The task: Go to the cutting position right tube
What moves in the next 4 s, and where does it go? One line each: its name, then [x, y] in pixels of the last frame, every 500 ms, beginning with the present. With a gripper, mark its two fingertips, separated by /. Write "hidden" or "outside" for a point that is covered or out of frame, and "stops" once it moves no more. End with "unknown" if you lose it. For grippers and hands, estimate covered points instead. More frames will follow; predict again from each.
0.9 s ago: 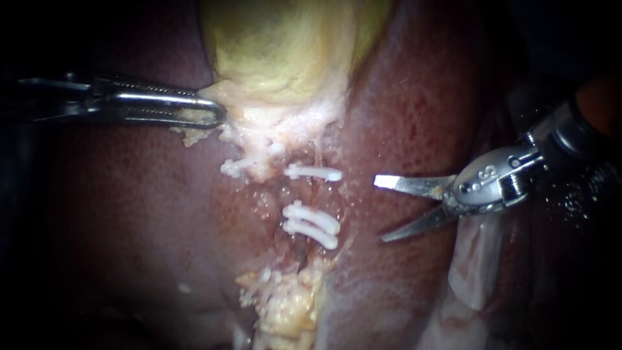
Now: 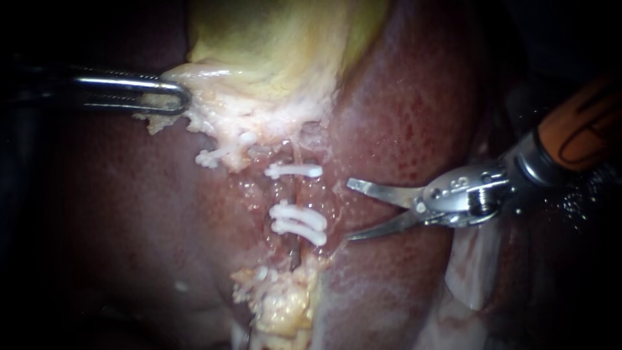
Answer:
thin tube with white clips: [296, 206] [296, 206] [286, 208] [287, 210] [289, 212] [291, 214] [289, 217] [288, 220] [287, 223]
right gripper: [347, 183]/[347, 238] [310, 180]/[312, 225] [282, 182]/[290, 228] [268, 185]/[274, 231] [253, 188]/[259, 234] [239, 192]/[243, 237] [230, 196]/[237, 244] [222, 201]/[231, 251] [215, 205]/[226, 257]

